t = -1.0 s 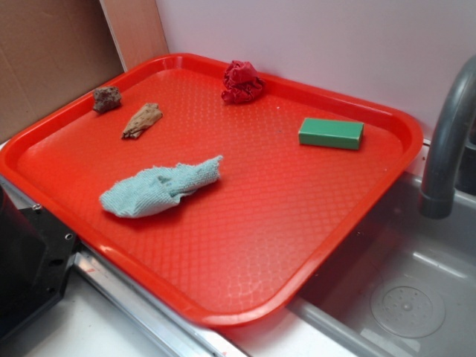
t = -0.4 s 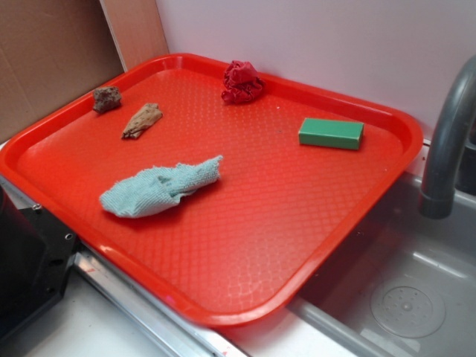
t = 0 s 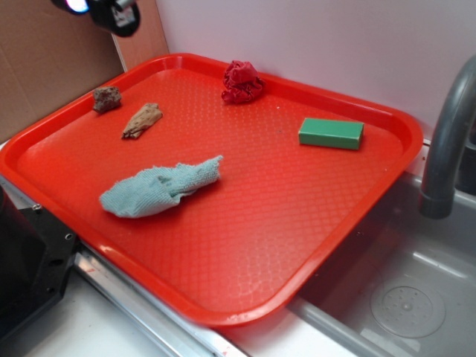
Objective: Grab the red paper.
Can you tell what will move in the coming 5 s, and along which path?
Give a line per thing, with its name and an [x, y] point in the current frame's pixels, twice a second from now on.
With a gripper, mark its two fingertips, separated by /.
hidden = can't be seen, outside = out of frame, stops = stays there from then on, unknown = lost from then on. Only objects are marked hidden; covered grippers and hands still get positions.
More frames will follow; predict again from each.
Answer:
black robot gripper: [75, 14]/[117, 34] [135, 44]/[171, 65] [192, 58]/[225, 80] [221, 68]/[249, 90] [228, 86]/[248, 106] [193, 37]/[208, 49] [150, 0]/[162, 6] [188, 32]/[210, 45] [225, 64]/[257, 83] [236, 81]/[264, 101] [238, 89]/[263, 107]

